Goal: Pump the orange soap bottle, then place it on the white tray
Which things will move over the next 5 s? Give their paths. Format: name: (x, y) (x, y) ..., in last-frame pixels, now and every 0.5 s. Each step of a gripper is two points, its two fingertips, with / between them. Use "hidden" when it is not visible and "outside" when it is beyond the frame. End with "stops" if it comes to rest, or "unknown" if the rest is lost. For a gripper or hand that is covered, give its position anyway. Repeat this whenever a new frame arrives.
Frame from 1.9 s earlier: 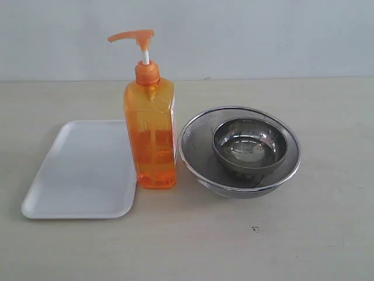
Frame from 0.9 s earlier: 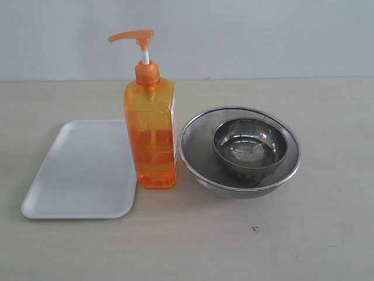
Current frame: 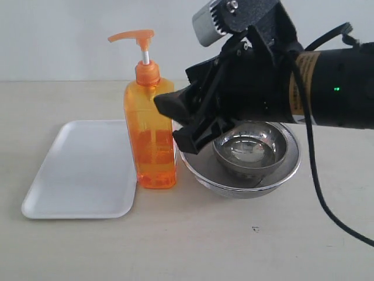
orange soap pump bottle: (150, 120) (150, 120) (150, 120) (149, 120) (160, 97) (170, 73) (181, 50) (262, 30) (314, 32) (337, 53) (345, 85)
robot's right gripper: (158, 101)/(186, 74) (123, 98)/(162, 64) (124, 82)/(153, 63) (130, 75)/(148, 62) (132, 72)/(150, 61) (131, 39)/(152, 27) outside outside outside outside (371, 15)/outside

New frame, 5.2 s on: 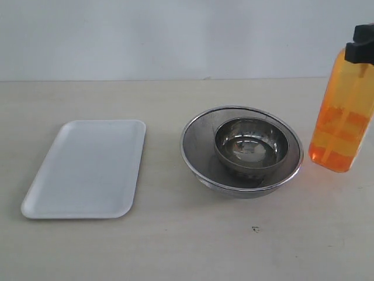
orange soap pump bottle: (349, 98) (340, 103) (333, 108) (335, 109) (333, 109) (330, 109) (328, 108) (325, 104) stops
robot's right gripper: (358, 28)/outside (337, 52)/(358, 46) (330, 53)/(351, 47) (328, 55)/outside (318, 67)/(363, 64) (321, 75)/outside (295, 106)/(350, 106) (291, 103)/(344, 99) (291, 102)/(345, 98) (289, 102)/(340, 100) (299, 94)/(353, 94)

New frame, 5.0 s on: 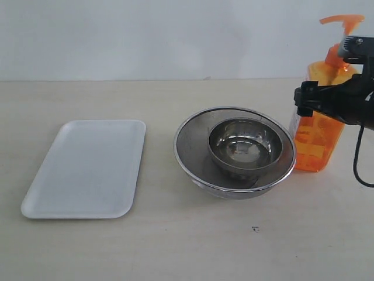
orange soap pump bottle: (326, 104) (325, 101) (324, 101) (322, 109) (320, 115) (319, 117) (319, 117) (319, 116) (319, 116) (317, 115) (315, 116)
robot's left gripper: outside outside outside outside outside outside outside outside outside (90, 52)/(91, 52) (90, 52)/(92, 51)
robot's right gripper: (299, 94)/(353, 94) (305, 102)/(341, 101) (305, 104)/(341, 101) (307, 113)/(343, 101) (301, 123)/(335, 102) (303, 124)/(337, 103) (303, 124)/(337, 103) (302, 124)/(337, 103) (302, 123)/(337, 103) (300, 122)/(335, 102) (296, 124)/(329, 102)

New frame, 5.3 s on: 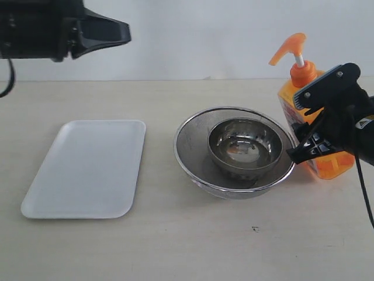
robot's left gripper: (138, 36)/(139, 35) (248, 52)/(250, 51) (289, 63)/(291, 63) (283, 62)/(285, 62) (288, 23)/(290, 23) (292, 20)/(294, 20) (307, 34)/(310, 33) (308, 34)/(311, 34) (308, 41)/(310, 40) (308, 47)/(310, 47) (311, 50)/(313, 49)

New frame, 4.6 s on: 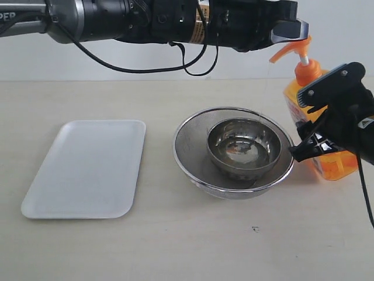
orange soap pump bottle: (318, 117) (315, 118) (314, 118) (315, 118) (316, 118) (317, 119) (314, 117) (318, 115) (329, 115) (334, 117) (334, 117)
robot's left gripper: (310, 48)/(312, 48) (309, 45)/(312, 44) (306, 8)/(309, 7) (304, 31)/(306, 31) (306, 40)/(308, 39) (298, 51)/(301, 50) (278, 50)/(280, 50) (246, 1)/(248, 0) outside (115, 42)/(117, 43) (82, 100)/(84, 102)
robot's right gripper: (297, 123)/(330, 101) (297, 123)/(330, 101) (294, 123)/(327, 101) (294, 123)/(327, 101) (295, 123)/(328, 101) (295, 123)/(327, 100) (294, 121)/(328, 99) (297, 117)/(332, 99) (312, 113)/(352, 107) (313, 113)/(354, 112) (311, 115)/(351, 115)

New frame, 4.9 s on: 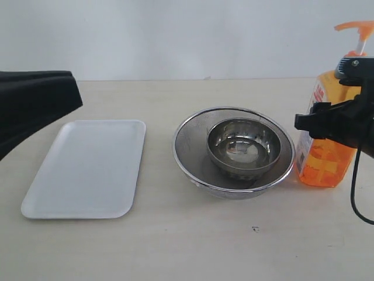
orange soap pump bottle: (335, 117) (331, 118) (331, 118) (331, 117) (330, 116) (331, 113) (334, 113) (325, 86) (312, 54) (266, 37) (167, 45)
robot's left gripper: (80, 86)/(82, 89) (86, 118)/(87, 121) (88, 120)/(89, 123) (88, 120)/(89, 123) (88, 120)/(89, 123) (88, 121)/(89, 124) (84, 124)/(86, 127) (76, 122)/(78, 124) (64, 118)/(67, 120) (25, 113)/(27, 114) (3, 114)/(6, 115)
robot's right gripper: (312, 115)/(352, 114) (308, 119)/(349, 118) (297, 128)/(351, 128) (301, 138)/(355, 138) (296, 129)/(349, 131) (304, 126)/(342, 127) (309, 126)/(348, 126) (314, 86)/(357, 85) (308, 55)/(353, 52) (241, 18)/(285, 11) (136, 17)/(181, 6)

